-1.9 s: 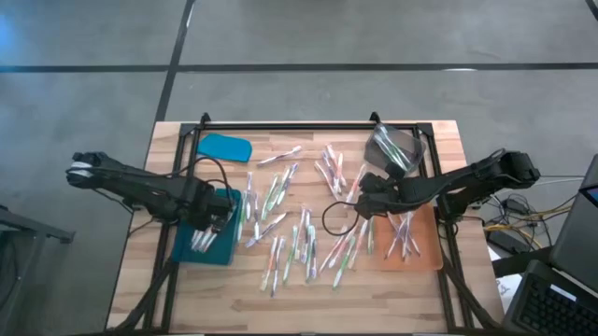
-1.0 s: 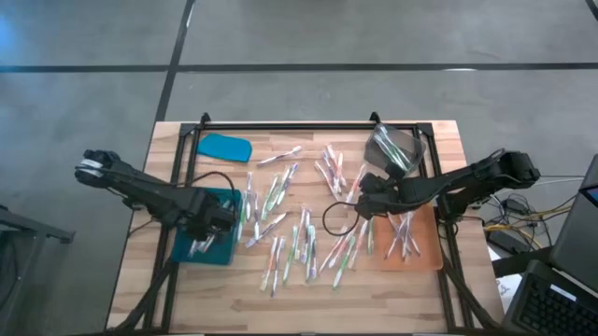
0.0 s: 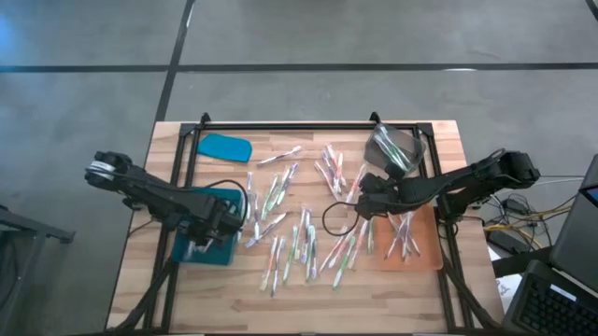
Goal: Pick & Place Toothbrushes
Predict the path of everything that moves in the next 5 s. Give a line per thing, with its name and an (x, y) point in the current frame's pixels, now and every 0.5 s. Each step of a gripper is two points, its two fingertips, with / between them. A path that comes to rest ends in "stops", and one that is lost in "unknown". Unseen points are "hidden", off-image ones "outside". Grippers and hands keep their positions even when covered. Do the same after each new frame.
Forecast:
robot's left gripper: (188, 242)/(194, 244) (188, 241)/(196, 244) (209, 238)/(216, 242) (268, 211)/(270, 217) (304, 196)/(304, 204) (310, 187)/(311, 194) (303, 182)/(304, 187) (301, 175)/(301, 180) stops
robot's right gripper: (367, 184)/(367, 184) (367, 184)/(367, 184) (367, 184)/(367, 184) (366, 184)/(366, 184) (361, 189)/(361, 189) (343, 194)/(343, 194) (330, 206)/(330, 206) (328, 217)/(328, 217) (322, 228)/(322, 228) (321, 240)/(316, 237) (323, 244)/(315, 239)

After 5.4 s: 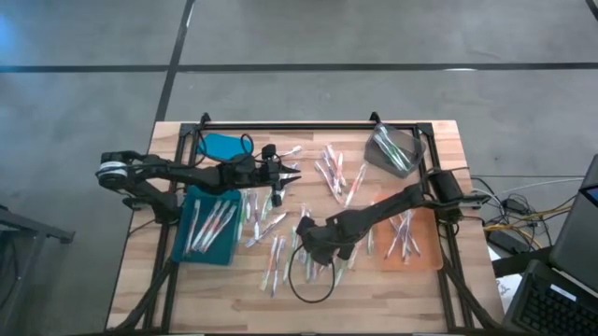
purple wrapped toothbrush: (314, 253) (314, 252) (316, 251) (324, 242) (343, 224) (365, 208) (385, 210) (392, 218) (390, 224) (388, 228) (393, 231)
robot's right gripper: (318, 244)/(313, 241) (322, 247)/(319, 245) (322, 247)/(321, 246) (327, 241)/(327, 240) (339, 227)/(339, 226) (373, 214)/(374, 213) (395, 220)/(396, 220) (404, 227)/(405, 226) (397, 233)/(398, 233) (387, 235)/(387, 235) (394, 239)/(395, 239)

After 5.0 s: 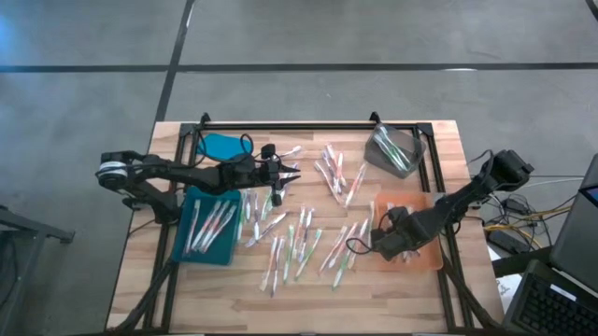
robot's left gripper: (300, 171)/(300, 175) (300, 171)/(300, 175) (300, 170)/(300, 175) (300, 170)/(300, 175) (300, 170)/(300, 175) (300, 171)/(300, 175) (300, 171)/(300, 175) (299, 174)/(300, 179) (298, 182)/(298, 187) stops
robot's right gripper: (394, 239)/(395, 239) (393, 243)/(399, 242) (390, 244)/(399, 242) (388, 238)/(393, 238) (373, 221)/(374, 221) (355, 223)/(356, 222) (339, 239)/(340, 238) (340, 260)/(341, 260) (343, 270)/(345, 270) (337, 274)/(345, 272) (335, 275)/(344, 273)

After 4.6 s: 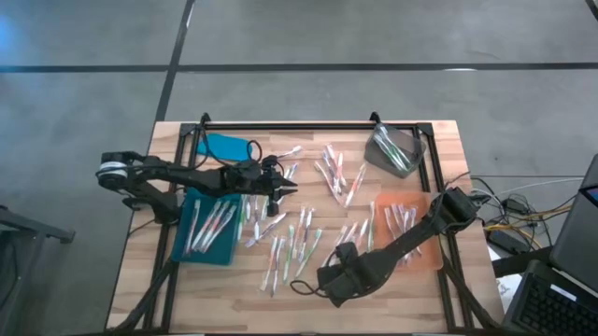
green wrapped toothbrush: (344, 261) (344, 261) (342, 260) (338, 255) (348, 230) (363, 199) (378, 171) (390, 156) (393, 148) stops
robot's right gripper: (336, 273)/(345, 272) (334, 275)/(343, 274) (340, 273)/(343, 273) (339, 279)/(340, 278) (351, 238)/(352, 237) (372, 203)/(372, 203) (388, 183)/(389, 182) (404, 166)/(404, 165) (405, 157)/(406, 156) (405, 150)/(405, 150) (400, 153)/(401, 153)

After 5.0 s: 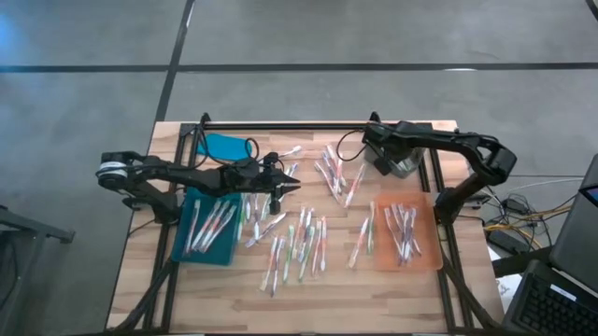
robot's left gripper: (300, 182)/(300, 187) (300, 182)/(300, 187) (300, 182)/(300, 187) (300, 182)/(300, 187) (300, 182)/(300, 187) (300, 182)/(300, 187) (300, 183)/(300, 187) (300, 183)/(300, 187) (299, 187)/(300, 191) (286, 198)/(288, 201) (269, 218)/(271, 219)
robot's right gripper: (400, 153)/(401, 153) (402, 159)/(402, 158) (399, 156)/(404, 152) (398, 152)/(407, 146) (391, 133)/(399, 130) (379, 112)/(382, 110) (366, 137)/(366, 137) (354, 168)/(354, 168) (350, 194)/(350, 194) (360, 186)/(360, 185) (359, 185)/(359, 185)

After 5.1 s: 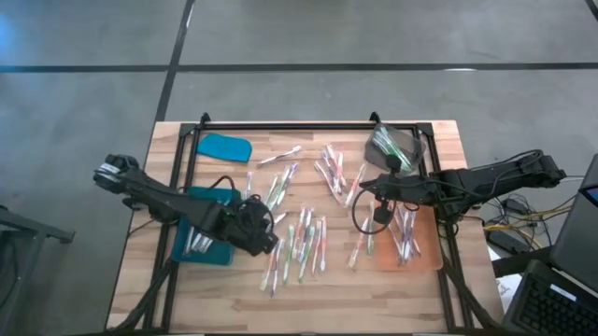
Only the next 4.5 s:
orange wrapped toothbrush: (269, 263) (269, 263) (269, 263) (269, 264) (267, 259) (262, 246) (249, 235) (227, 227) (215, 222) (210, 222)
robot's left gripper: (270, 222)/(270, 222) (268, 243)/(272, 247) (270, 246)/(275, 252) (271, 248)/(276, 253) (275, 250)/(276, 251) (282, 239)/(283, 241) (259, 240)/(258, 242) (235, 242)/(234, 243) (220, 238)/(218, 238) (207, 233)/(206, 233)

